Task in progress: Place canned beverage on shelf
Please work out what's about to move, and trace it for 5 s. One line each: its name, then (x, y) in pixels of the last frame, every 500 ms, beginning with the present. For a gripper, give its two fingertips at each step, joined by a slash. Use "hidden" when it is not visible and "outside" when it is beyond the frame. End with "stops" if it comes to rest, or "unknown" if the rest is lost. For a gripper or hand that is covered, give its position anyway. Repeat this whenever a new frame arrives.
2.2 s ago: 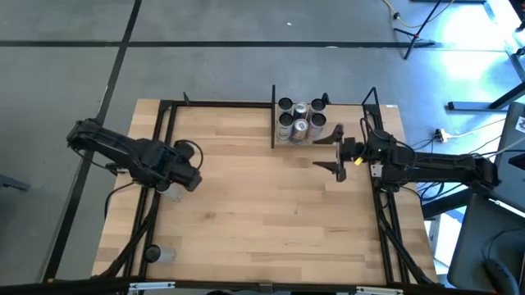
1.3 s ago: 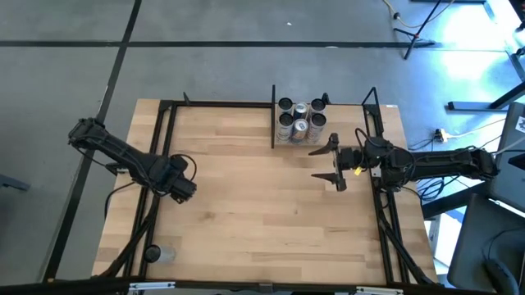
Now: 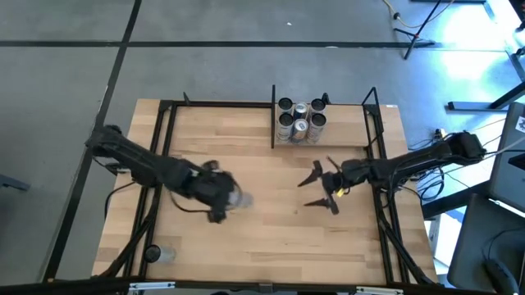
silver can with black lid: (239, 199) hidden hidden hidden hidden (260, 216) stops
robot's left gripper: (227, 187)/(229, 200) (261, 201)/(257, 213) (261, 202)/(255, 214) (261, 204)/(256, 217) (263, 196)/(255, 215) (243, 192)/(242, 214) (243, 213)/(249, 232) (248, 210)/(256, 227) (246, 206)/(256, 223) stops
robot's right gripper: (304, 203)/(298, 186) (304, 215)/(298, 199) (303, 216)/(297, 200) (303, 216)/(297, 200) (303, 216)/(297, 200) (300, 214)/(294, 198) (281, 208)/(278, 191) (268, 202)/(269, 185) (268, 211)/(267, 193) (273, 223)/(269, 206) (271, 226)/(267, 207)

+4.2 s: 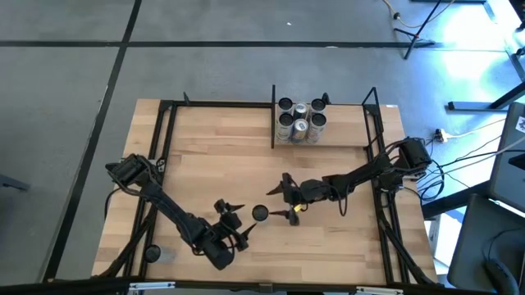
silver can with black lid: (260, 216) (260, 217) (259, 218) (272, 204) (294, 181) (313, 160) (324, 142) (336, 125) (338, 120) (337, 119) (333, 118)
robot's right gripper: (269, 213)/(267, 196) (278, 225)/(274, 208) (266, 228)/(262, 210) (257, 227)/(255, 215) (270, 209)/(269, 197) (310, 159)/(315, 147) (325, 135)/(330, 126) (332, 123)/(339, 115) (339, 114)/(346, 107) (334, 115)/(341, 109) (329, 113)/(335, 107)

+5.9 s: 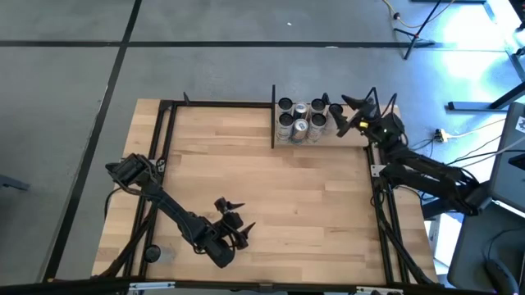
silver can with black lid: (160, 254) (160, 254) hidden hidden hidden (160, 254) (160, 254) (170, 247) (212, 233) (262, 222) hidden
robot's left gripper: (246, 204)/(255, 222) (257, 207)/(263, 227) (209, 212)/(220, 231) (170, 238)/(184, 256) (152, 249)/(169, 263) (142, 249)/(160, 262) (150, 248)/(167, 260) (155, 249)/(169, 257) (202, 229)/(211, 239) (253, 209)/(258, 220) (273, 199)/(277, 211)
robot's right gripper: (331, 107)/(342, 97) (332, 126)/(335, 108) (312, 169)/(310, 149) (301, 183)/(297, 162) (298, 182)/(295, 160) (299, 183)/(295, 162) (298, 184)/(295, 163) (297, 184)/(293, 163) (300, 199)/(297, 178) (313, 220)/(310, 200) (313, 221)/(311, 201)

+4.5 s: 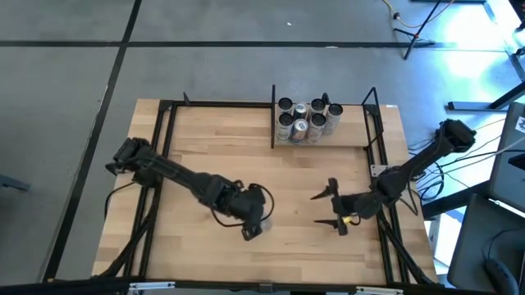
silver can with black lid: (262, 222) hidden hidden hidden hidden hidden (272, 210) (272, 210) (271, 208) (271, 206) (278, 201)
robot's left gripper: (253, 209)/(258, 220) (273, 199)/(277, 211) (268, 197)/(273, 208) (271, 199)/(276, 214) (271, 197)/(277, 215) (255, 194)/(260, 214) (240, 200)/(245, 219) (246, 198)/(253, 214) stops
robot's right gripper: (313, 220)/(310, 200) (313, 221)/(311, 201) (313, 221)/(311, 201) (313, 221)/(311, 201) (313, 221)/(311, 201) (309, 222)/(307, 202) (294, 224)/(293, 204) (275, 220)/(277, 201) (267, 217)/(270, 197) (268, 215)/(270, 197) (274, 205)/(275, 193)

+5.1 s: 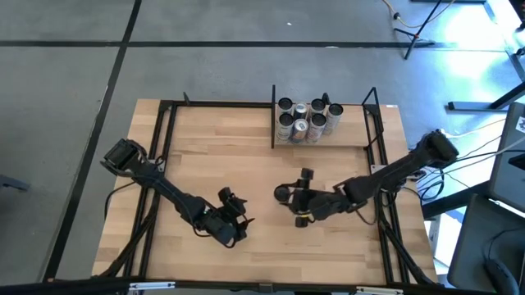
silver can with black lid: (282, 197) (313, 175) (334, 147) (335, 132) (334, 128) stops
robot's left gripper: (248, 202)/(254, 218) (248, 202)/(254, 218) (248, 200)/(254, 216) (248, 200)/(254, 216) (248, 201)/(254, 216) (248, 201)/(254, 217) (248, 201)/(254, 217) (255, 197)/(261, 213) (262, 190)/(262, 198) (237, 173)/(237, 173) (218, 169)/(218, 169)
robot's right gripper: (279, 200)/(281, 188) (309, 180)/(312, 168) (331, 150)/(336, 140) (334, 130)/(340, 121) (333, 125)/(339, 118) (329, 125)/(335, 118) (330, 125)/(340, 113) (320, 136)/(326, 121) (313, 174)/(313, 170) (322, 178)/(322, 178) (326, 178)/(326, 177)

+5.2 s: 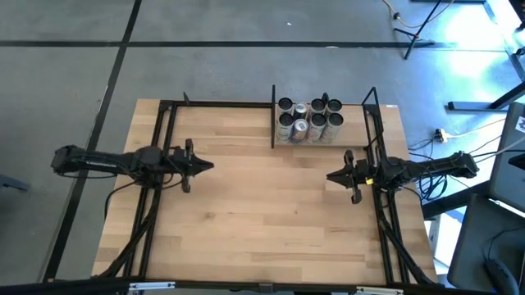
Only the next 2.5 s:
robot's left gripper: (214, 165)/(214, 165) (206, 156)/(206, 156) (208, 161)/(208, 161) stops

